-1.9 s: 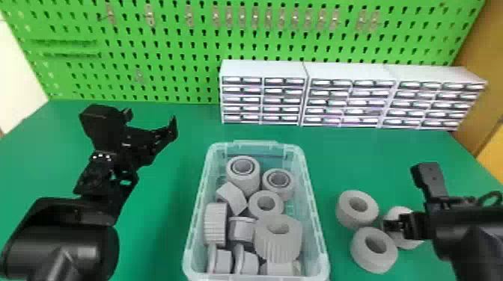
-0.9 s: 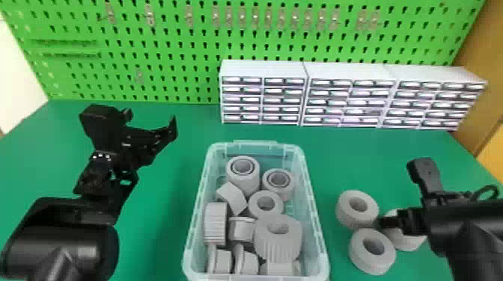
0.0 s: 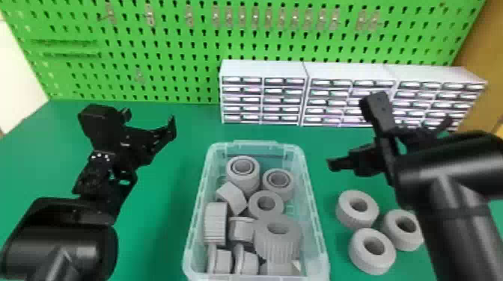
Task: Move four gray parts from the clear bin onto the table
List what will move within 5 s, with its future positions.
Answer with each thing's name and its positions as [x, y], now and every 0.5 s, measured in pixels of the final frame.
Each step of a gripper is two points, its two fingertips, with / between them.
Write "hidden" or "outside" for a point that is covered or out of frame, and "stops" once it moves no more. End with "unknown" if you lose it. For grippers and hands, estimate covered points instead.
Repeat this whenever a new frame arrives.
robot's right gripper: [326, 161]/[347, 153] [285, 161]/[304, 149] [272, 181]/[291, 169] [297, 188]/[316, 175] [297, 214]/[314, 199] [303, 218]/[321, 203] [302, 220]/[319, 206] [290, 220]/[306, 206] [273, 220]/[288, 207] [254, 220]/[268, 206] [252, 234]/[265, 219]

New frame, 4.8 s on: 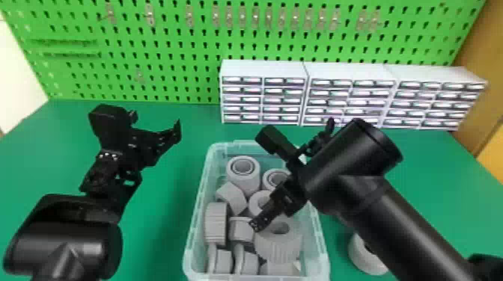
robot's right gripper: [250, 226]/[263, 211] [257, 242]/[269, 227] [257, 243]/[262, 237] [263, 242]/[272, 232] [265, 226]/[279, 208] [295, 195]/[313, 177] [329, 196]/[351, 176] [320, 200]/[340, 180] [311, 192]/[330, 172] [305, 188]/[322, 169] [297, 183]/[315, 164]

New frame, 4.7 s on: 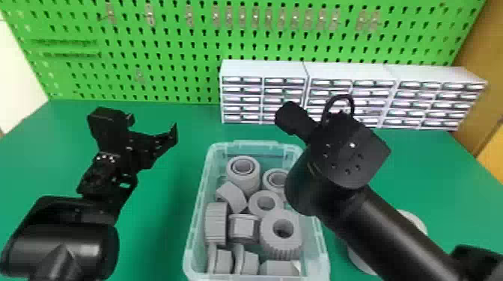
robot's left gripper: [137, 116]/[176, 124] [141, 116]/[179, 124] [144, 117]/[182, 126] [145, 119]/[182, 128] [142, 122]/[180, 130] [141, 124]/[179, 132] [141, 125]/[179, 132] [140, 125]/[178, 133] [141, 125]/[178, 133] [137, 127]/[175, 135] [135, 127]/[173, 135]
robot's right gripper: [302, 185]/[320, 166] [296, 182]/[314, 163] [291, 179]/[308, 159] [300, 156]/[317, 136] [269, 160]/[285, 144] [250, 180]/[265, 164] [251, 184]/[266, 168] [252, 184]/[267, 168] [246, 183]/[260, 167] [247, 195]/[263, 179] [256, 201]/[272, 184]

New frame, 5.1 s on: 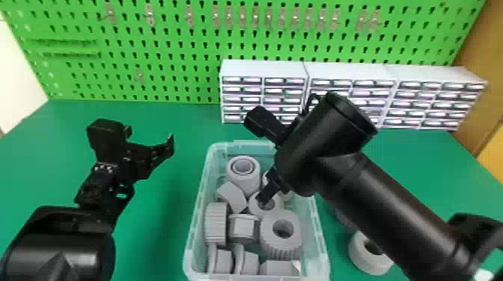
robot's right gripper: [258, 200]/[274, 183] [264, 188]/[280, 171] [260, 187]/[276, 170] [261, 199]/[277, 181] [263, 211]/[277, 193] [273, 219]/[286, 201] [281, 218]/[292, 199] [282, 222]/[292, 202] [279, 220]/[289, 201] [276, 224]/[286, 205] [279, 228]/[288, 209]

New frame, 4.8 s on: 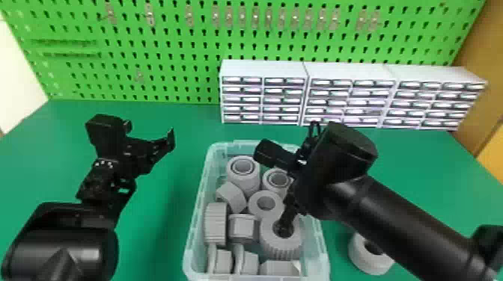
gray ribbed ring: [281, 235] [282, 235] [283, 234] [282, 221] [287, 187] [317, 162] [358, 158] [385, 162] [389, 175] [395, 190] [395, 197]
robot's left gripper: [134, 122]/[173, 129] [134, 122]/[172, 129] [133, 123]/[172, 130] [133, 124]/[172, 130] [133, 125]/[171, 132] [132, 127]/[170, 134] [131, 128]/[169, 134] [131, 129]/[169, 136] stops
robot's right gripper: [278, 227]/[287, 208] [281, 231]/[291, 212] [284, 223]/[288, 215] [283, 216]/[287, 208] [284, 180]/[289, 173] [322, 146]/[329, 142] [365, 152]/[373, 150] [397, 158]/[407, 157] [395, 176]/[404, 177] [405, 191]/[414, 192] [402, 195]/[417, 197]

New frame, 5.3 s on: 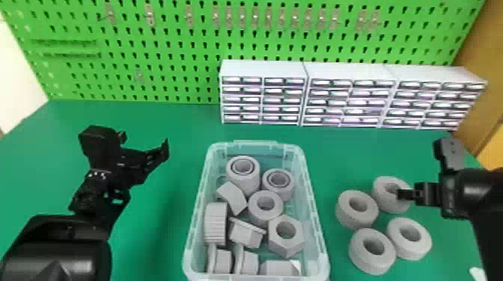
robot's left gripper: [129, 133]/[167, 139] [129, 133]/[167, 139] [127, 132]/[165, 138] [120, 114]/[161, 120] [109, 100]/[153, 106] [102, 101]/[146, 108] [103, 95]/[147, 102] stops
robot's right gripper: [399, 196]/[419, 198] [398, 196]/[418, 198] [392, 163]/[413, 166] [427, 134]/[449, 138] [452, 125]/[476, 127] [473, 129]/[501, 133] [479, 120]/outside [474, 111]/outside [463, 110]/[493, 112] [463, 113]/[493, 115] [447, 111]/[475, 113]

